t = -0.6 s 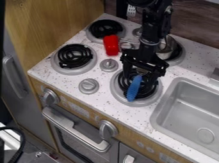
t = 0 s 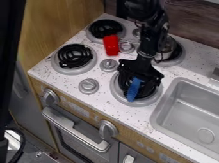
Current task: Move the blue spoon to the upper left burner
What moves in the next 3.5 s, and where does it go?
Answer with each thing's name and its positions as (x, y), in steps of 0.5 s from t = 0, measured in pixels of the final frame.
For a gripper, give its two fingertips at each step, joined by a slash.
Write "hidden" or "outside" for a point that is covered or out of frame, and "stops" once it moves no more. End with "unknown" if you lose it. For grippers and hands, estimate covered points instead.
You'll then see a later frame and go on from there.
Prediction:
blue-handled spoon: (136, 85) (135, 82) (135, 79) (123, 60) (103, 31) (104, 26) (103, 31) (102, 34)
black robot gripper: (123, 87)/(145, 95) (125, 85)/(143, 91) (128, 83)/(140, 87) (117, 65)/(127, 67) (98, 36)/(108, 37) (98, 32)/(108, 33) (96, 36)/(106, 36) (88, 39)/(109, 38)

